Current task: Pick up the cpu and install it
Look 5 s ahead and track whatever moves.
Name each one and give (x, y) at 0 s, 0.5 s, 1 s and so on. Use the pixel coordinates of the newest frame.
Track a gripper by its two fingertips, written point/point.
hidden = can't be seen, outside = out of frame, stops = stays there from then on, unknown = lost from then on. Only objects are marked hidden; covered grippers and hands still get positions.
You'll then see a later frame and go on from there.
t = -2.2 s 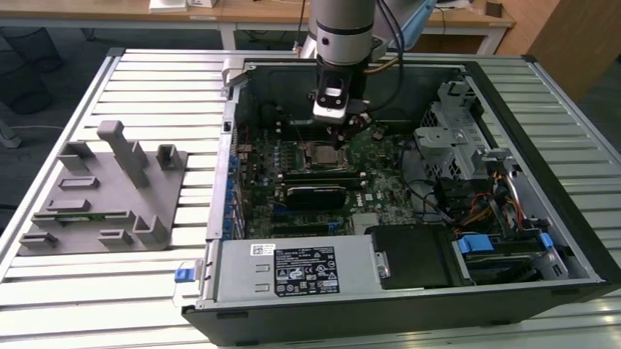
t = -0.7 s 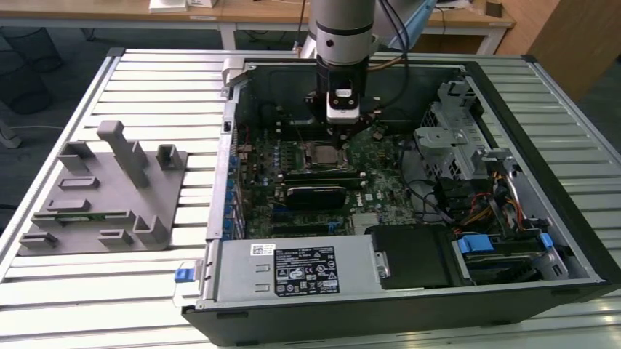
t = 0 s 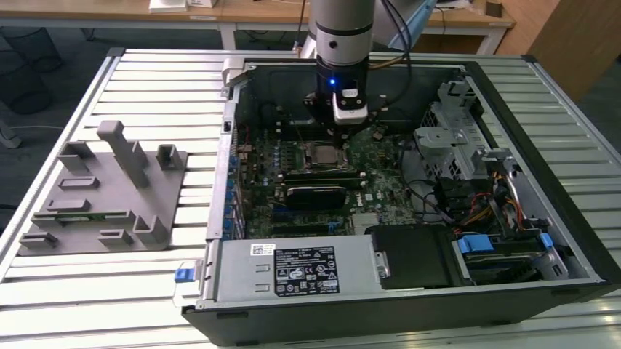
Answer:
gripper: (338, 150)/(338, 150) (338, 149)/(338, 149) (338, 149)/(338, 149) (339, 149)/(338, 149) (339, 150)/(338, 150) (339, 151)/(338, 151) (338, 151)/(338, 151) (332, 152)/(332, 152) (332, 152)/(331, 152) (328, 154)/(328, 154) (323, 155)/(323, 155)

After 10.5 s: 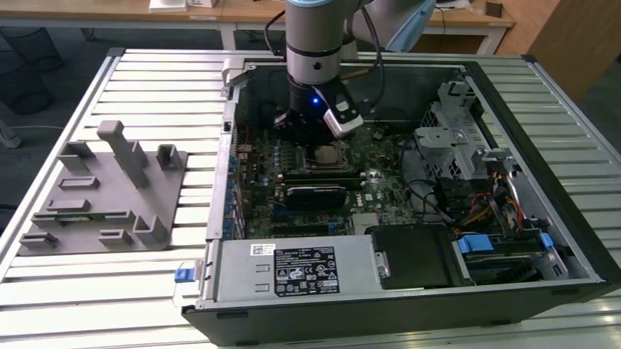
gripper: (310, 162)/(310, 162) (311, 159)/(310, 159) (311, 157)/(311, 157) (317, 158)/(317, 158) (324, 158)/(324, 158) (328, 157)/(328, 157) (328, 154)/(328, 154) stops

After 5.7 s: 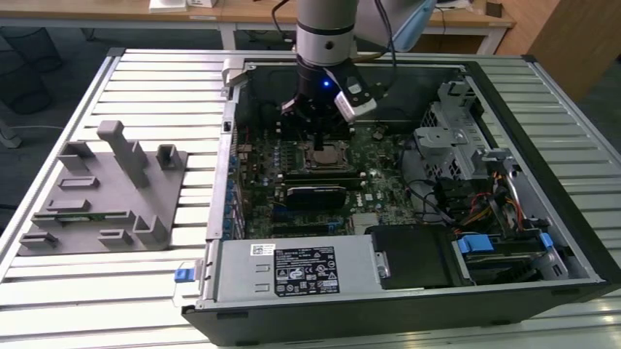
gripper: (316, 152)/(316, 152) (307, 153)/(306, 153) (298, 153)/(297, 153) (295, 152)/(295, 152) (295, 149)/(295, 149) (295, 146)/(295, 146) (292, 143)/(292, 143) (289, 138)/(289, 138) (287, 132)/(287, 132) (286, 129)/(286, 129) (286, 125)/(286, 125)

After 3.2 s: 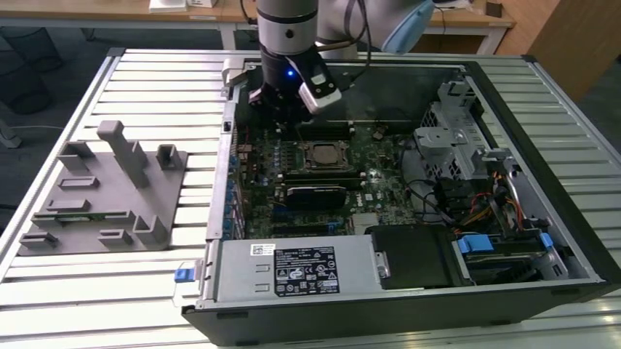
metal CPU socket lever: (300, 135) (300, 135) (300, 134) (300, 134) (300, 134) (301, 133) (303, 132) (309, 130) (316, 132) stops
gripper: (291, 141)/(290, 141) (288, 135)/(288, 135) (287, 131)/(286, 131) (286, 126)/(286, 126) (286, 125)/(286, 125) (291, 125)/(290, 125) (297, 124)/(297, 124) (301, 124)/(301, 124) stops

